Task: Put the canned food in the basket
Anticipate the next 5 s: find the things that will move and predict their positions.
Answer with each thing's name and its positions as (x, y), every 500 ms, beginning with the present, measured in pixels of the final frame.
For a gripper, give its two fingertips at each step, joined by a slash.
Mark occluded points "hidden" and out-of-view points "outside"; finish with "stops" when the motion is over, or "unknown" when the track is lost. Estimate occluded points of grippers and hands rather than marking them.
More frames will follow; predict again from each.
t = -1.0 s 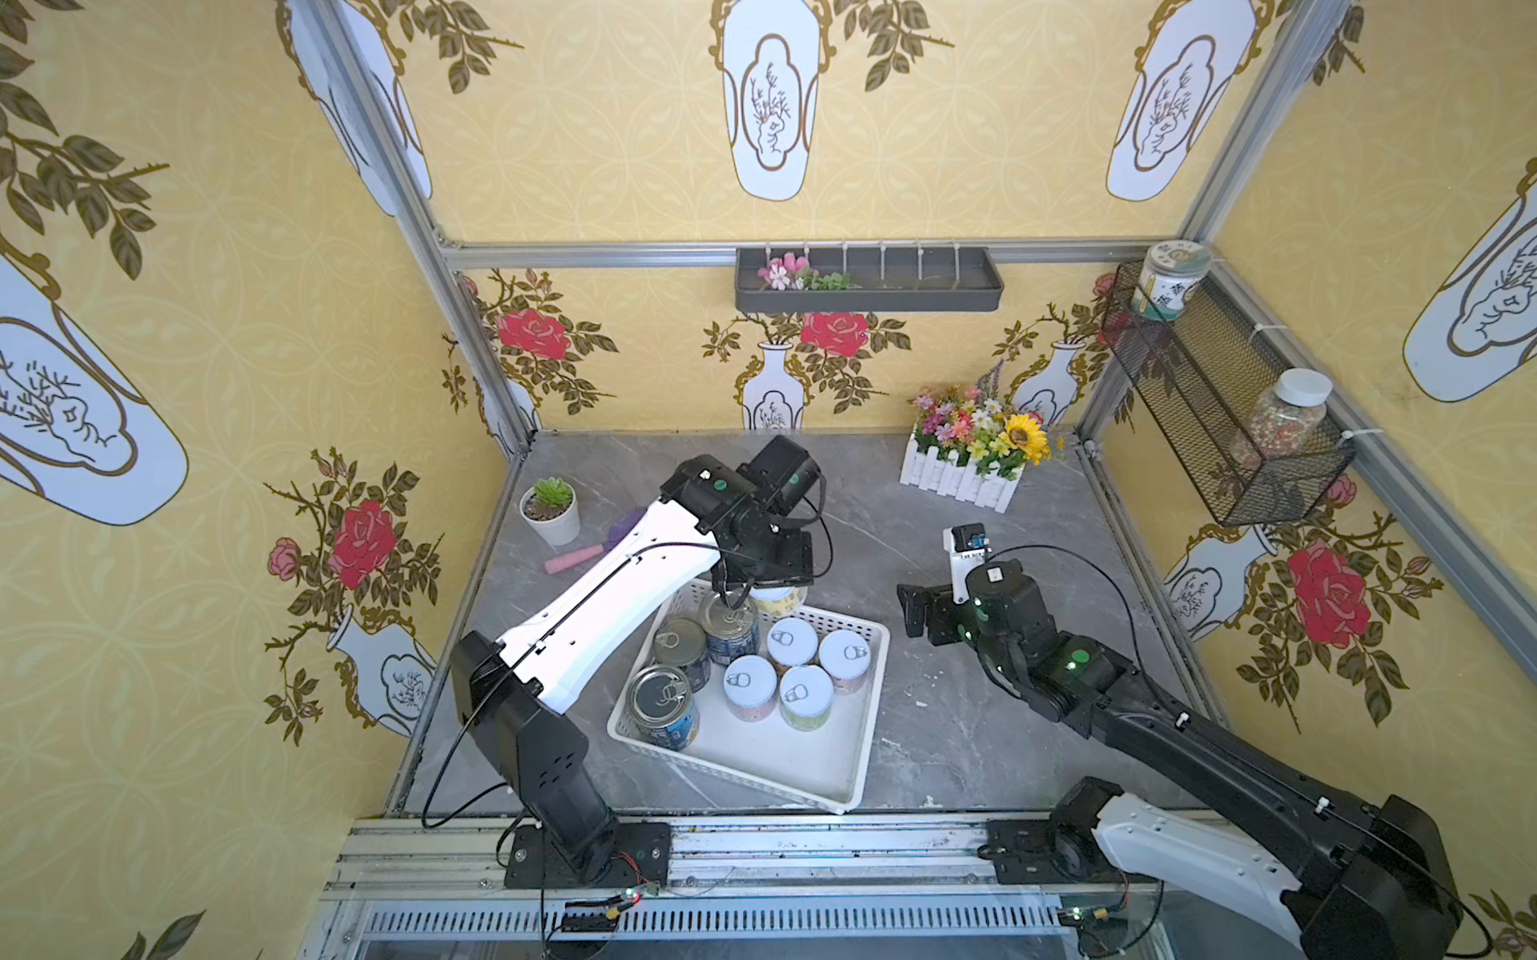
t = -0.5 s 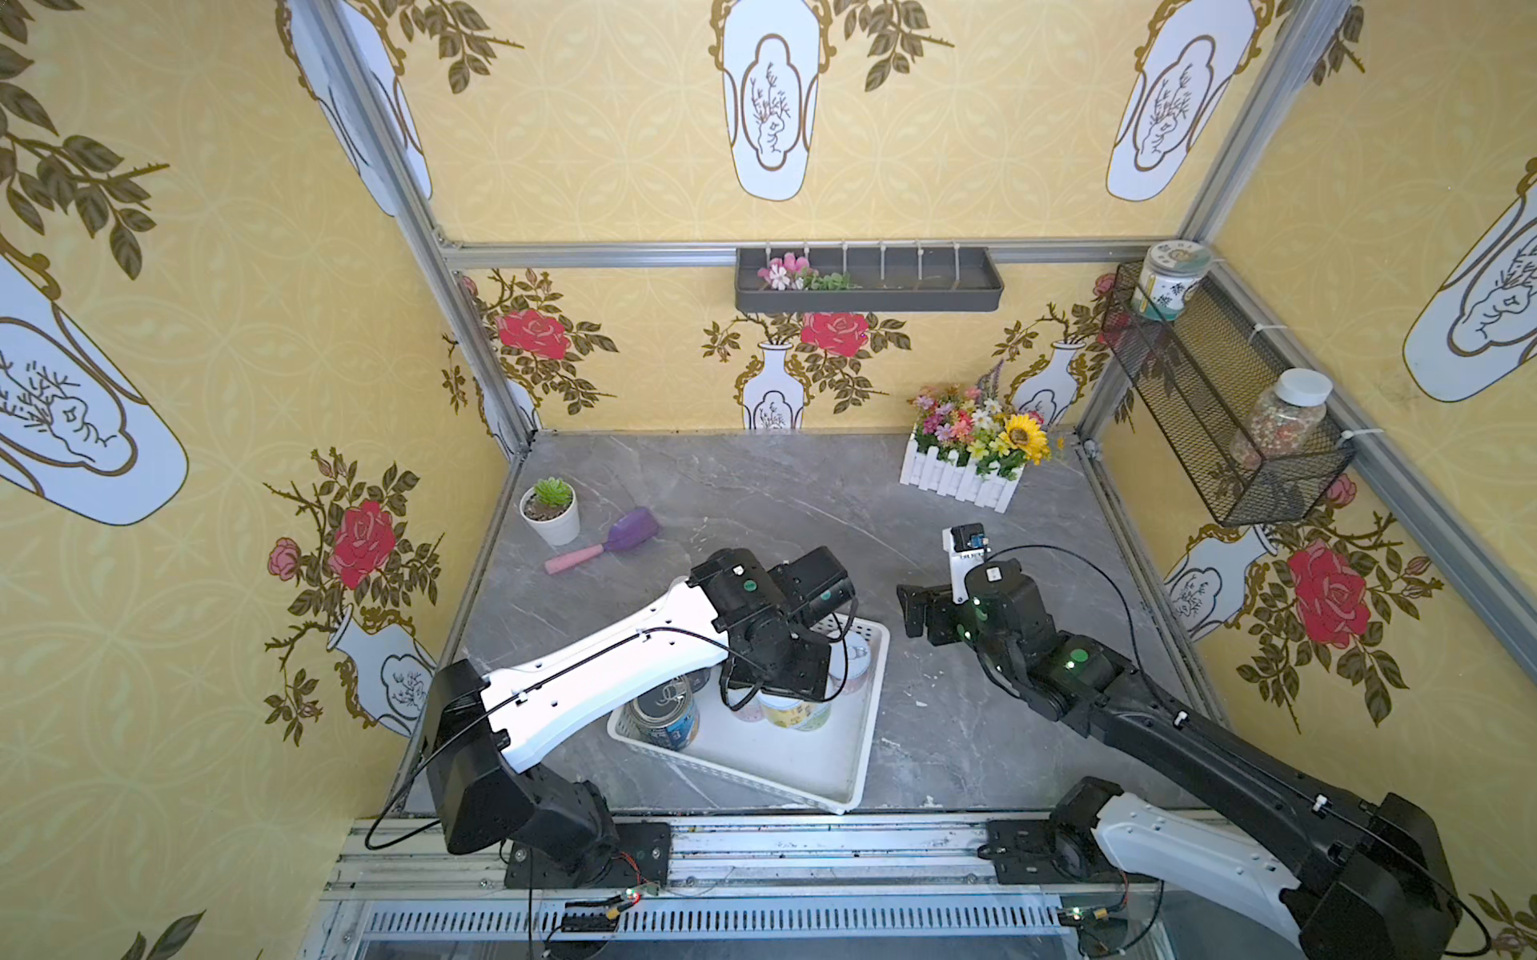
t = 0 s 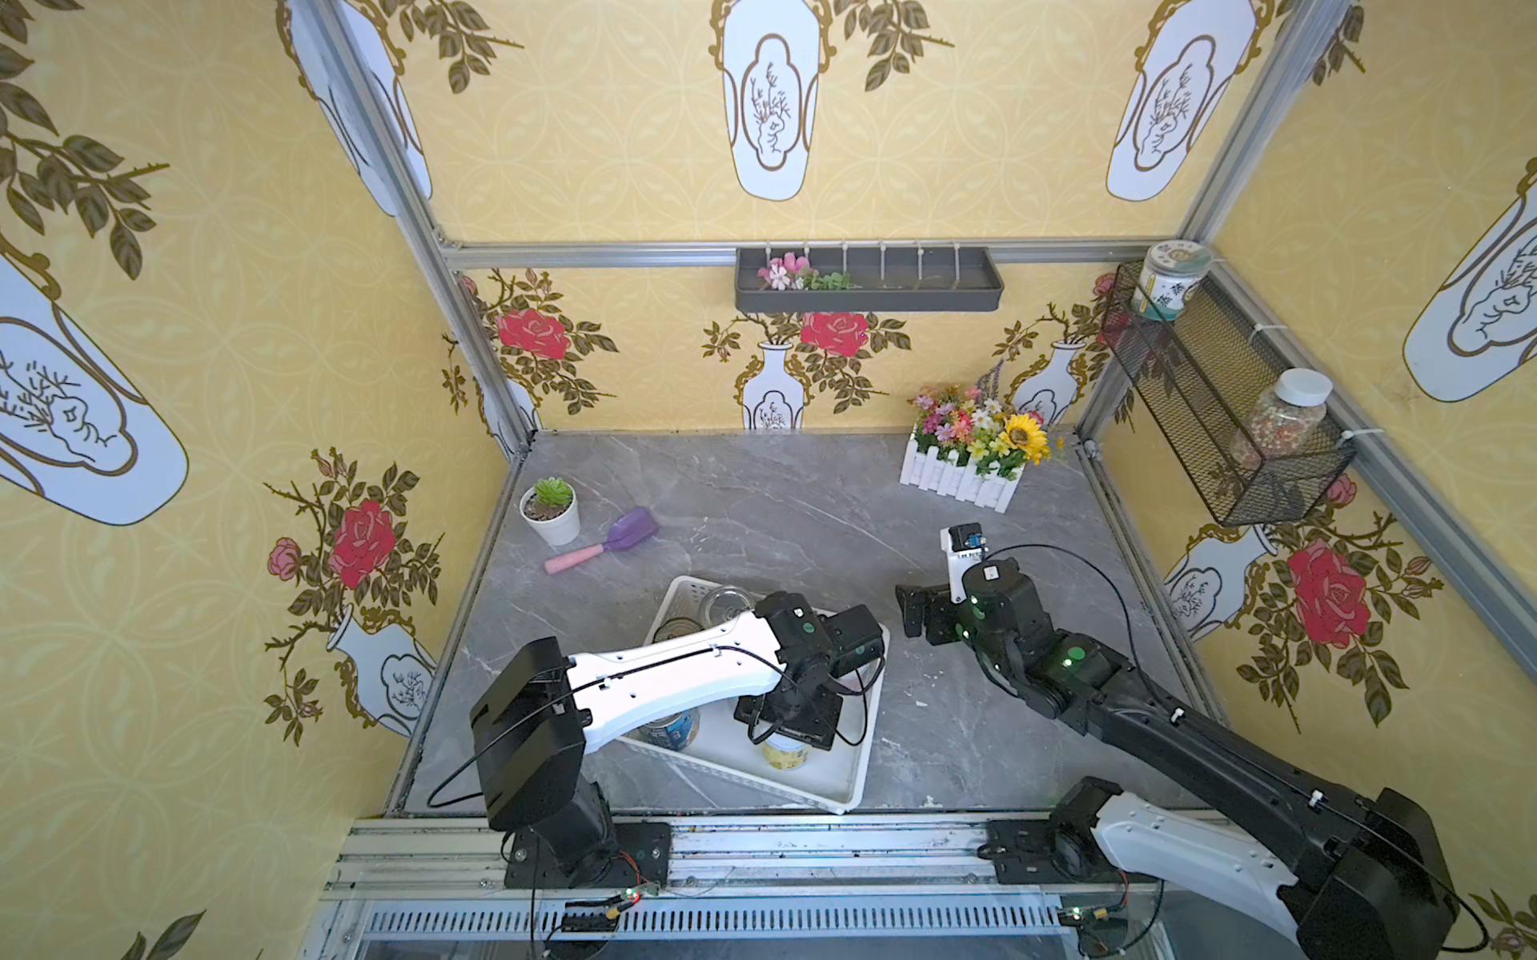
blue can with silver lid: (665, 708) (665, 708) (665, 708) (665, 708) (665, 708) (665, 708) (691, 717) (716, 722) stops
robot's left gripper: (760, 719)/(814, 737) (750, 729)/(800, 748) (741, 726)/(806, 749) (766, 642)/(840, 653) (617, 610)/(674, 570) (518, 670)/(562, 610) (533, 653)/(582, 601) (495, 683)/(555, 624) (568, 571)/(639, 530) (673, 558)/(747, 558) (568, 562)/(639, 533)
robot's right gripper: (898, 589)/(957, 580) (897, 590)/(956, 580) (896, 590)/(955, 580) (913, 581)/(974, 575) (949, 582)/(1017, 581) (964, 589)/(1032, 586) (981, 588)/(1046, 592) (980, 580)/(1044, 583) (976, 576)/(1040, 577) (976, 576)/(1040, 578) (996, 585)/(1060, 590)

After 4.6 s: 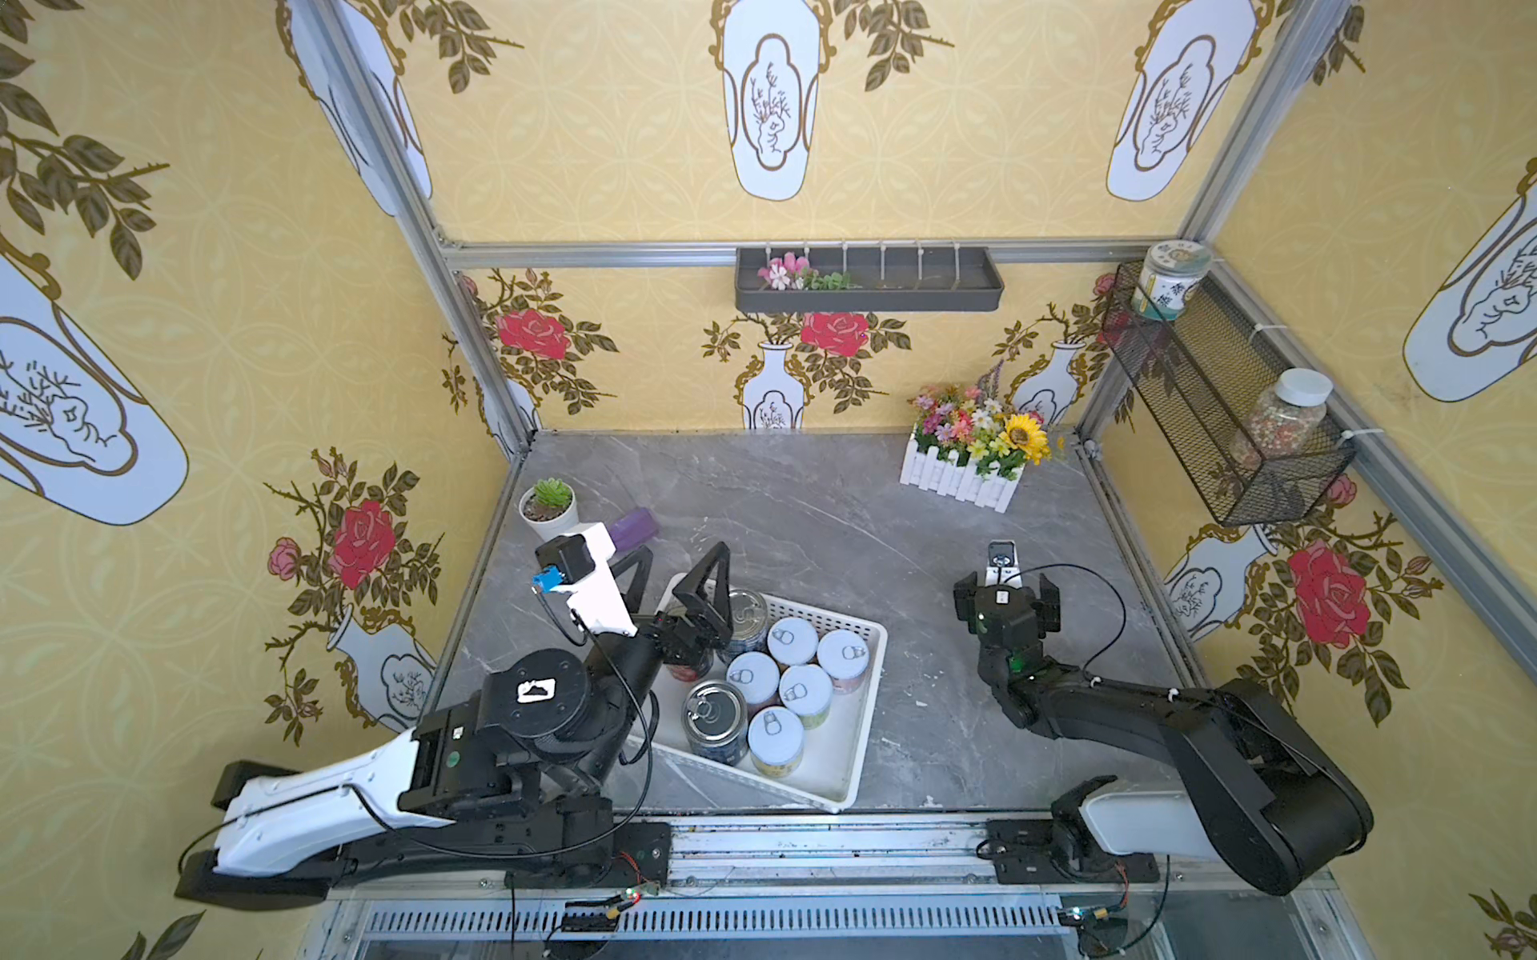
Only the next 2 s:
robot's left gripper: (651, 549)/(725, 546) (566, 578)/(631, 546) (523, 621)/(582, 581) (530, 590)/(590, 558) (546, 600)/(607, 575)

